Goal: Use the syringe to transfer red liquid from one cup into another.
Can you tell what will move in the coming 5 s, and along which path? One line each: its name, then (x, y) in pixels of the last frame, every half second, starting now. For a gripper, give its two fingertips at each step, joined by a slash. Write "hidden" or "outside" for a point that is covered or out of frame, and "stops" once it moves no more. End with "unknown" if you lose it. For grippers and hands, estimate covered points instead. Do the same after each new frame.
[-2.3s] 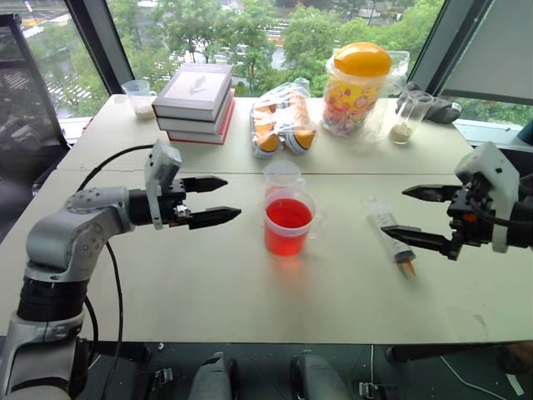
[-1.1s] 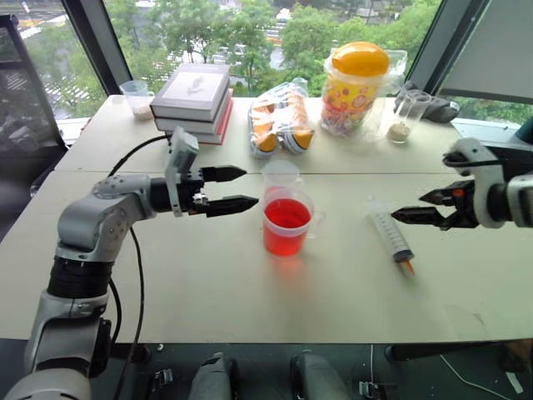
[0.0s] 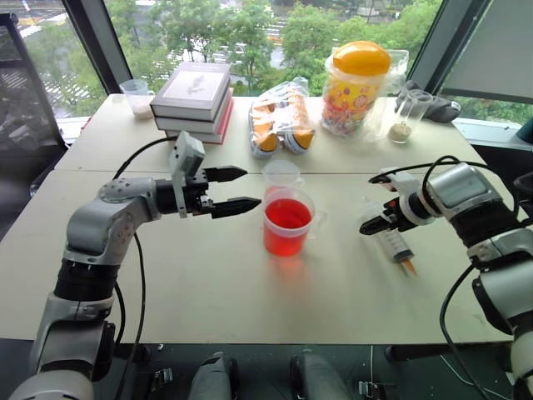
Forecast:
clear syringe with orange tip: (391, 233) (375, 164) (343, 131) (304, 168) (296, 181) (294, 183) (297, 181) (299, 177) (300, 174) (302, 167) (299, 158)
left gripper: (248, 173)/(261, 201) (245, 163)/(260, 193) (247, 152)/(260, 183) (262, 147)/(270, 180) (290, 150)/(293, 186) (307, 151)/(310, 176) (311, 149)/(315, 155) (313, 140)/(316, 146) (314, 133)/(317, 140) (309, 122)/(313, 139) (275, 121)/(283, 149)
right gripper: (384, 206)/(360, 231) (374, 148)/(355, 162) (348, 122)/(325, 130) (315, 158)/(287, 165) (307, 171)/(280, 179) (304, 175)/(278, 184) (307, 173)/(280, 181) (309, 173)/(282, 181) (309, 173)/(282, 181) (310, 166)/(283, 175) (308, 157)/(280, 166)

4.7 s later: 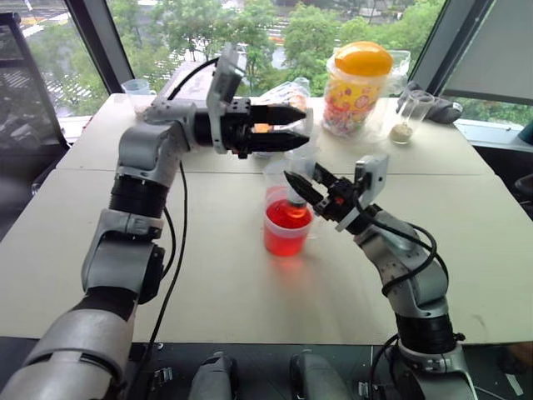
clear syringe with orange tip: (303, 163) (296, 154) (291, 116) (285, 124) (285, 129) (286, 132) (286, 134) (286, 132) (285, 131) (300, 107) (346, 62)
left gripper: (306, 115)/(310, 139) (255, 125)/(265, 156) (242, 122)/(254, 151) (264, 86)/(280, 117) (282, 83)/(294, 107) (289, 88)/(296, 100) (292, 91)/(296, 96) (285, 94)/(291, 103) (277, 96)/(286, 110) (256, 110)/(271, 134) (236, 141)/(251, 168)
right gripper: (311, 162)/(284, 171) (306, 154)/(277, 163) (299, 112)/(274, 122) (293, 117)/(270, 127) (293, 122)/(270, 132) (294, 124)/(271, 135) (294, 124)/(272, 135) (294, 121)/(271, 131) (293, 117)/(270, 127) (310, 91)/(287, 100) (356, 41)/(334, 44)

